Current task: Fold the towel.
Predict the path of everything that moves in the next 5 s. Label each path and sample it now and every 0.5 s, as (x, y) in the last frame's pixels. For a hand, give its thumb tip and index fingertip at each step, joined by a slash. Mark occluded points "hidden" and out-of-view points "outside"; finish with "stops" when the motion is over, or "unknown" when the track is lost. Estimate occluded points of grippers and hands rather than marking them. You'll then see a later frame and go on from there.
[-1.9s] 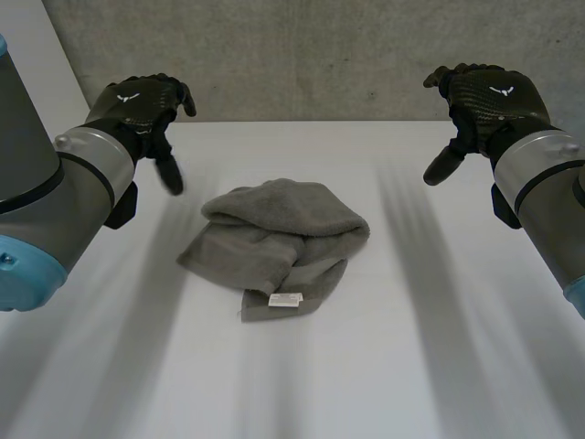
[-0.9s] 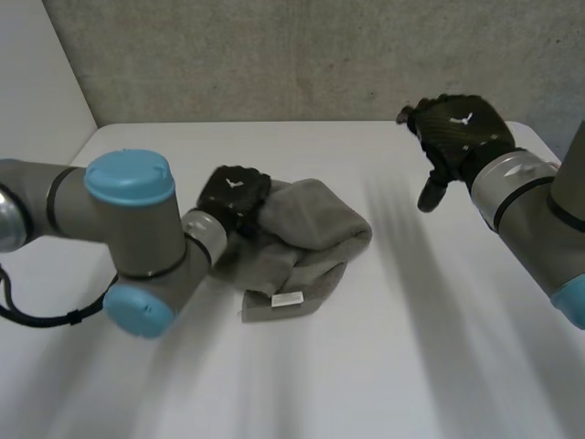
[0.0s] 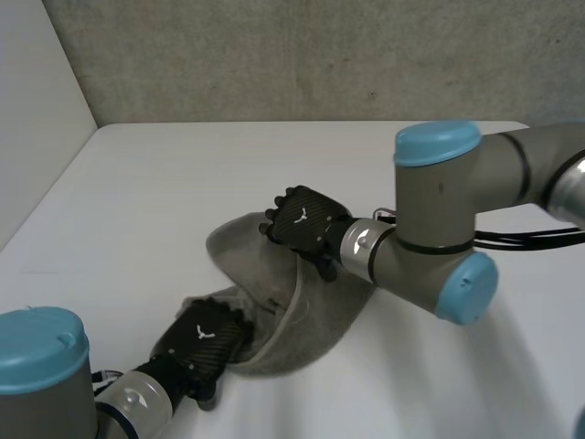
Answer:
gray towel: (285, 289) (283, 289) (279, 230) (224, 112) (264, 214) (268, 221) (272, 228) (274, 232) (274, 231) (274, 227) (280, 163)
left robot hand: (207, 404)/(249, 335) (206, 382)/(242, 317) (190, 270)/(215, 229) (116, 82)/(127, 60) (159, 285)/(179, 248) (155, 295)/(176, 253) (151, 305)/(173, 258) (150, 309)/(171, 260) (150, 299)/(168, 255) (147, 291)/(165, 254) (63, 130)/(75, 97)
right robot hand: (330, 277)/(263, 230) (315, 251)/(290, 224) (327, 135)/(307, 105) (400, 65)/(388, 45) (413, 256)/(381, 219) (426, 268)/(398, 229) (440, 279)/(416, 238) (448, 286)/(426, 244) (449, 286)/(427, 244) (450, 286)/(428, 243) (512, 145)/(492, 100)

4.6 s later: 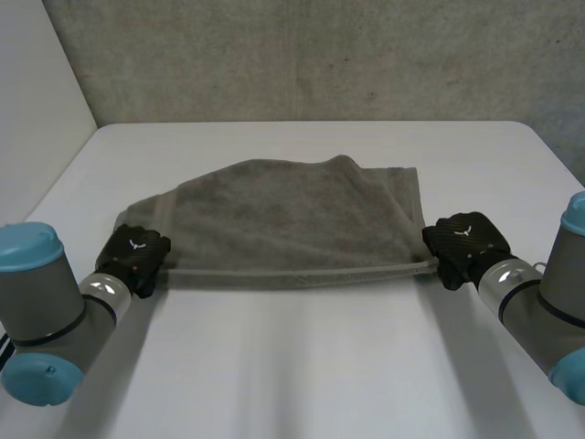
gray towel: (274, 227) (282, 151) (283, 121) (279, 40) (288, 183) (301, 184) (312, 220) (318, 231) (318, 234) stops
left robot hand: (147, 291)/(165, 254) (47, 99)/(58, 67) (59, 41)/(64, 15) outside (146, 214)/(160, 181) (107, 202)/(120, 169) (140, 198)/(151, 173) (168, 193)/(179, 170) (176, 195)/(187, 147) (152, 201)/(161, 138) (156, 224)/(155, 162)
right robot hand: (451, 285)/(429, 243) (524, 118)/(504, 73) (514, 37)/(504, 12) outside (430, 241)/(399, 210) (507, 184)/(472, 138) (506, 208)/(478, 169) (484, 209)/(466, 174) (480, 198)/(467, 147) (487, 245)/(462, 182) (487, 272)/(467, 232)

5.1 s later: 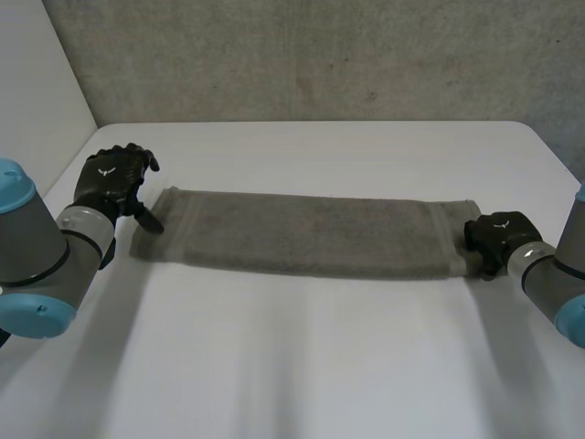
gray towel: (318, 236) (393, 245) (324, 246) (322, 246) (320, 246) (319, 254) (319, 264) (318, 273) (318, 272) (313, 272) (303, 272)
left robot hand: (160, 230)/(156, 169) (160, 235)/(157, 173) (161, 238)/(159, 177) (185, 248)/(189, 185) (210, 259)/(219, 194) (215, 253)/(224, 186) (214, 242)/(223, 174) (229, 234)/(238, 163) (293, 243)/(304, 171) (292, 290)/(297, 227) (267, 294)/(268, 236)
right robot hand: (487, 275)/(469, 243) (583, 229)/(576, 190) (256, 245)/(237, 219) (329, 265)/(309, 231) (402, 285)/(382, 244) (381, 298)/(356, 249) (336, 309)/(306, 253) (319, 308)/(287, 242) (391, 275)/(371, 197) (357, 298)/(348, 225) (332, 299)/(324, 228)

